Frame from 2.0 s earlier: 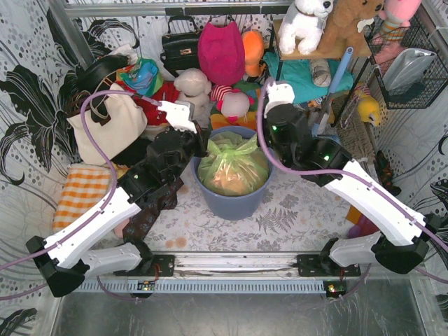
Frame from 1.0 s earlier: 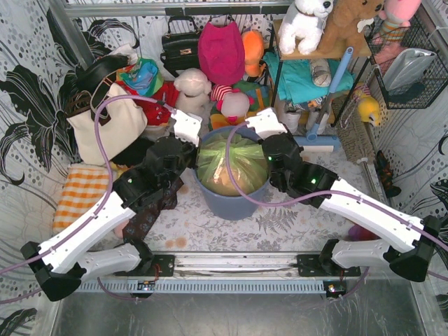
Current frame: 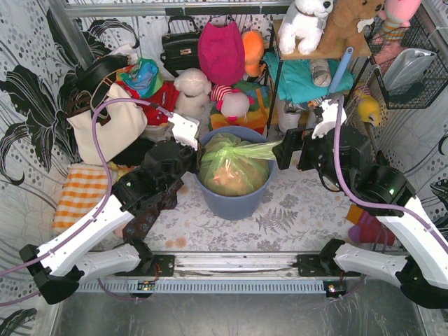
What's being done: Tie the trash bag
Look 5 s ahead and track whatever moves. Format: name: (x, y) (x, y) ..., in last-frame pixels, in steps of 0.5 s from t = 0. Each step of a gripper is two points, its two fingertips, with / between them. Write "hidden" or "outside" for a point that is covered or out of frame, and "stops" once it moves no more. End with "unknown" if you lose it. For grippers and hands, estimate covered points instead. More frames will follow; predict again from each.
robot's left gripper: (205, 148)/(205, 148) (206, 148)/(206, 148) (208, 145)/(208, 145) (210, 140)/(210, 140) (202, 135)/(202, 135) (203, 137)/(203, 137) (200, 145)/(200, 145) (196, 137)/(196, 137) (194, 144)/(194, 144) stops
robot's right gripper: (274, 148)/(302, 143) (268, 152)/(274, 150) (267, 134)/(267, 134) (266, 129)/(266, 129) (283, 127)/(283, 127) (288, 121)/(288, 121) (294, 135)/(294, 135) (305, 124)/(305, 124) (302, 133)/(309, 131) (275, 144)/(303, 127) (275, 137)/(289, 126)

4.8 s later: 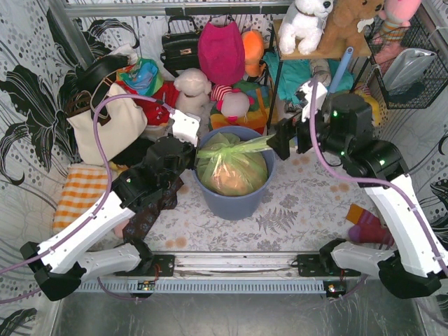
robot's left gripper: (197, 144)/(197, 144) (196, 144)/(196, 144) (196, 143)/(196, 143) (196, 143)/(196, 143) (191, 130)/(191, 130) (186, 147)/(186, 147) (157, 118)/(189, 123) (129, 142)/(153, 133) (133, 169)/(155, 160) (142, 164)/(164, 160) (143, 162)/(166, 158)
robot's right gripper: (268, 141)/(290, 125) (271, 146)/(277, 133) (269, 148)/(274, 138) (273, 138)/(273, 138) (277, 126)/(277, 126) (305, 135)/(305, 135) (314, 115)/(328, 114) (325, 142)/(351, 145) (324, 165)/(347, 171) (317, 160)/(341, 163) (314, 161)/(338, 164)

